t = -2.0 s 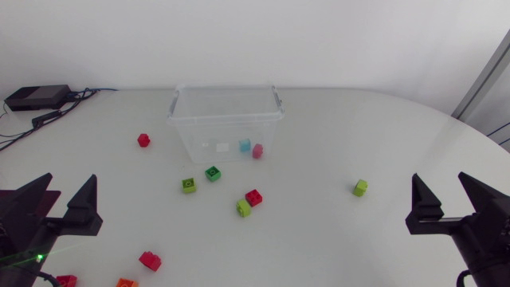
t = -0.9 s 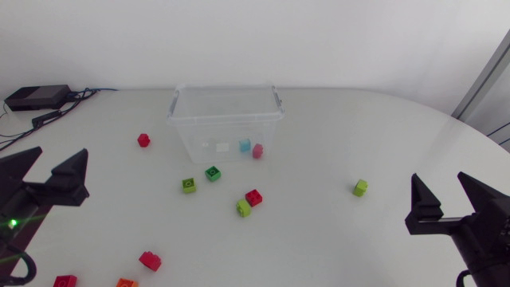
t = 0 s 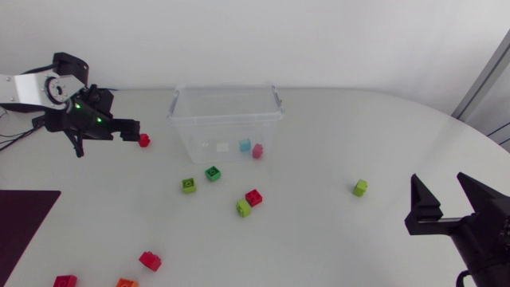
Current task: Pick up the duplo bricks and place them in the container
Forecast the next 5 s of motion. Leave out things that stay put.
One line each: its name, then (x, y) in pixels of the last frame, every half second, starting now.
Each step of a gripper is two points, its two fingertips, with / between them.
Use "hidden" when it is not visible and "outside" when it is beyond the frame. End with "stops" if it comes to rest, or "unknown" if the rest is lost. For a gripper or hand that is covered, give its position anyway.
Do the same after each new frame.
red duplo brick: (143, 140) (143, 140) hidden (144, 142) (144, 143) (143, 142) (135, 135) (125, 97) (160, 80) (201, 105) (235, 136)
robot's left gripper: (115, 141)/(143, 143) (128, 148)/(151, 148) (141, 145)/(155, 145) (146, 137)/(151, 137) (145, 141)/(153, 141) (144, 146)/(158, 146) (142, 146)/(148, 147) (121, 95)/(128, 95) (165, 80)/(171, 82) (195, 97)/(205, 100) (171, 87)/(194, 95)
robot's right gripper: (406, 179)/(454, 177) (403, 180)/(451, 178) (402, 182)/(448, 180) (401, 182)/(447, 180) (400, 183)/(446, 181) (400, 183)/(446, 181) (400, 183)/(446, 181) (400, 183)/(446, 181) (397, 186)/(443, 183) (399, 181)/(445, 175) (393, 151)/(430, 148)

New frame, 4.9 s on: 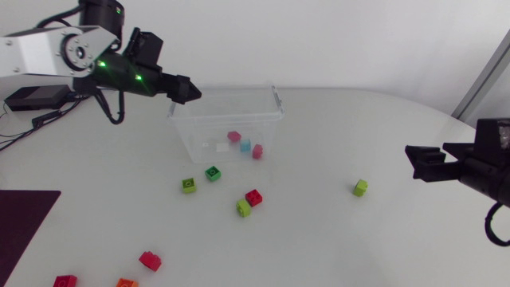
red duplo brick: (150, 261) (150, 261) (150, 261) (150, 261) (150, 261) (150, 261) (151, 261) hidden hidden (156, 167) (165, 119)
lime green duplo brick: (360, 188) (360, 188) (360, 188) (360, 188) (363, 185) (358, 163) (354, 163) (353, 163) (335, 141) (306, 104) (276, 92)
robot's left gripper: (181, 93)/(203, 99) (117, 124)/(142, 137) (97, 183)/(119, 201) (101, 206)/(121, 227) (116, 230)/(131, 254) (129, 249)/(141, 272) (135, 247)/(149, 270) (142, 254)/(155, 274) (144, 253)/(151, 261) (147, 185)/(156, 191) (161, 120)/(171, 124)
robot's right gripper: (399, 152)/(438, 151) (376, 172)/(402, 156) (357, 200)/(370, 180) (352, 200)/(361, 185) (355, 195)/(359, 187) (350, 174)/(354, 166) (346, 174)/(351, 165) (346, 174)/(350, 165) (337, 159)/(342, 150) (300, 108)/(307, 100) (268, 103)/(275, 96)

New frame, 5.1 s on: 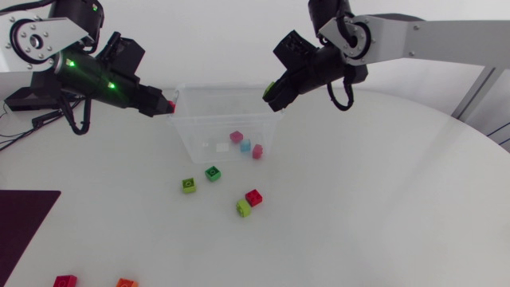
red duplo brick: (167, 107) (178, 88) (191, 85) (214, 141) (219, 139) stops
red duplo brick: (253, 198) (253, 198) (253, 198) (253, 198) (253, 198) (253, 198) (253, 198) (253, 198) (253, 201) (260, 202) (262, 188)
red duplo brick: (257, 151) (257, 151) (239, 152) stops
lime green duplo brick: (270, 91) (265, 128) (255, 133) (255, 133) (255, 133) (255, 133) hidden hidden hidden hidden (255, 133)
robot's left gripper: (163, 111)/(173, 115) (175, 93)/(184, 95) (188, 90)/(197, 92) (180, 95)/(202, 102) (141, 125)/(164, 144) (145, 151)/(165, 173) (149, 158)/(167, 180) (150, 158)/(167, 180) (152, 163)/(168, 186) (176, 178)/(184, 201) (186, 174)/(191, 196)
robot's right gripper: (264, 103)/(271, 96) (254, 105)/(267, 91) (259, 114)/(278, 92) (266, 189)/(280, 159) (258, 215)/(262, 181) (261, 213)/(256, 182) (261, 213)/(251, 185) (262, 213)/(252, 189) (261, 210)/(256, 200) (267, 211)/(263, 201) (270, 202)/(265, 190)

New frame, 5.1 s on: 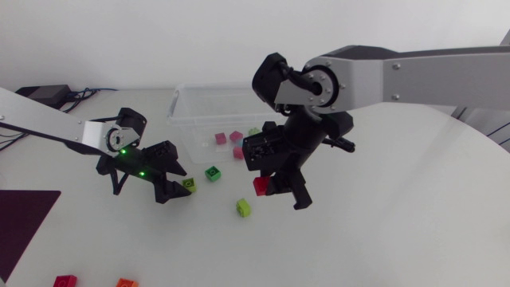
clear plastic container: (226, 123) (226, 123) (226, 123) (226, 123) (226, 123) (226, 123) (223, 122) (212, 120) (213, 121) (228, 129) (228, 130)
red duplo brick: (236, 137) (236, 137) (236, 137) (236, 137) (236, 137) hidden hidden hidden (212, 153) (213, 159) (214, 159)
red duplo brick: (221, 139) (221, 139) (221, 139) (221, 139) (221, 139) (221, 141) (219, 144) (203, 151) (195, 154) stops
red duplo brick: (262, 186) (255, 135) (248, 96) (250, 113) (258, 146) hidden hidden hidden hidden hidden hidden
red duplo brick: (239, 152) (239, 152) (239, 152) (239, 152) (239, 152) (239, 152) (237, 152) (227, 152) (220, 155) (222, 162) (223, 162)
lime green duplo brick: (189, 186) (183, 170) (178, 146) (179, 96) (191, 85) (203, 113) (211, 137) (201, 145) (196, 148) (200, 148) (200, 148)
light blue duplo brick: (241, 144) (241, 144) (241, 144) (239, 145) (229, 146) (229, 148) (227, 150) (212, 152) (203, 154) (204, 158) (205, 158)
robot's left gripper: (187, 177)/(191, 198) (189, 186)/(190, 194) (180, 152)/(182, 161) (179, 90)/(185, 97) (193, 87)/(200, 92) (191, 83)/(208, 92) (177, 98)/(199, 111) (172, 126)/(192, 145) (174, 126)/(194, 144) (183, 102)/(203, 119) (163, 76)/(187, 92)
robot's right gripper: (269, 199)/(265, 187) (255, 137)/(256, 125) (248, 103)/(252, 94) (245, 110)/(255, 92) (248, 145)/(255, 114) (252, 208)/(245, 173) (257, 228)/(245, 198) (253, 225)/(242, 198) (250, 227)/(239, 200) stops

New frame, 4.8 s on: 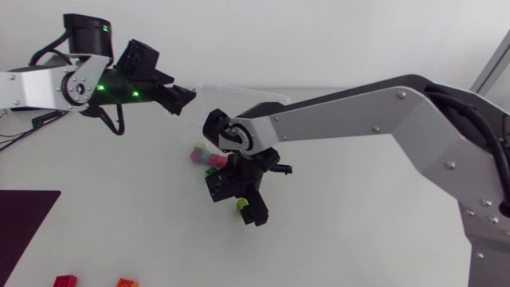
lime green duplo brick: (243, 207) (243, 208) (245, 211) (244, 176) (249, 113) (255, 103) (244, 137) (241, 146) (241, 146) hidden (247, 145)
dark green duplo brick: (213, 174) (213, 174) (213, 174) (213, 174) (213, 174) (215, 173) hidden hidden hidden hidden (234, 147)
robot's left gripper: (176, 84)/(198, 100) (151, 95)/(175, 112) (163, 143)/(183, 162) (194, 171)/(209, 191) (204, 167)/(218, 185) (212, 166)/(225, 182) (211, 175)/(216, 181) (195, 113)/(202, 119) (206, 88)/(214, 92) (196, 96)/(216, 107) (166, 163)/(179, 195)
robot's right gripper: (249, 225)/(238, 198) (251, 222)/(242, 200) (251, 222)/(247, 211) (247, 188)/(245, 174) (249, 124)/(252, 111) (254, 108)/(259, 98) (253, 116)/(264, 89) (258, 151)/(269, 115) (238, 221)/(239, 175) (228, 262)/(223, 215) (252, 238)/(252, 191)

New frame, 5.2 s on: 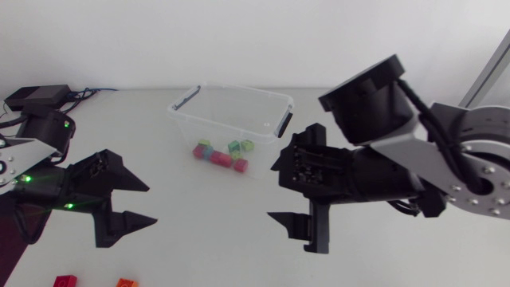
orange duplo brick: (127, 285) (127, 285) (127, 285) (127, 284) (137, 260) (172, 177) (206, 95) (217, 121) (219, 136) stops
robot's left gripper: (150, 194)/(157, 228) (126, 250)/outside (132, 270)/outside (135, 277)/outside (138, 264)/(132, 279) (175, 154)/(177, 166) (207, 91)/(214, 99) (198, 95)/(216, 112) (156, 112)/(181, 132) (150, 130)/(179, 150) (148, 141)/(178, 162)
robot's right gripper: (270, 221)/(274, 174) (316, 195)/(330, 150) (335, 202)/(351, 158) (340, 205)/(356, 159) (346, 204)/(363, 158) (377, 178)/(405, 139) (393, 181)/(429, 149) (403, 181)/(443, 154) (408, 169)/(457, 151) (387, 182)/(435, 166) (392, 185)/(441, 170)

